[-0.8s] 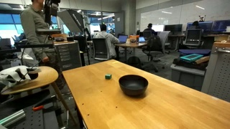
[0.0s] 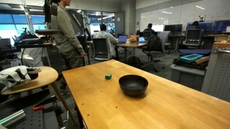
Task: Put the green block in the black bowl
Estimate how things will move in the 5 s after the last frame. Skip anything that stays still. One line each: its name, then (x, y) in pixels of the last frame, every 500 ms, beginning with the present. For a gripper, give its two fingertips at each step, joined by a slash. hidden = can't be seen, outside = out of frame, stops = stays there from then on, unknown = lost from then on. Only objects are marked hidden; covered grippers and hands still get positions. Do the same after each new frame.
gripper: (54, 14)/(49, 22) (54, 14)/(49, 22) (54, 14)/(49, 22) (69, 15)/(62, 23) (89, 28)/(79, 32) (101, 42)/(89, 44) (108, 52)/(97, 53) (109, 60)/(98, 59) (109, 67)/(99, 66) (111, 74)/(100, 72) (111, 77)/(100, 76)

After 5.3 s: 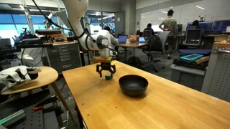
green block: (108, 77) (109, 77) (114, 72) (119, 67) (125, 65) (129, 71) (134, 79) (136, 83) (137, 85) stops
gripper: (112, 78)/(102, 77) (112, 78)/(107, 78) (115, 77)/(109, 77) (122, 71)/(117, 71) (128, 66)/(123, 66) (133, 74)/(127, 73) (137, 83)/(131, 82) (138, 87)/(133, 85) (137, 83)/(131, 81) (139, 82)/(129, 78) (138, 72)/(128, 69)

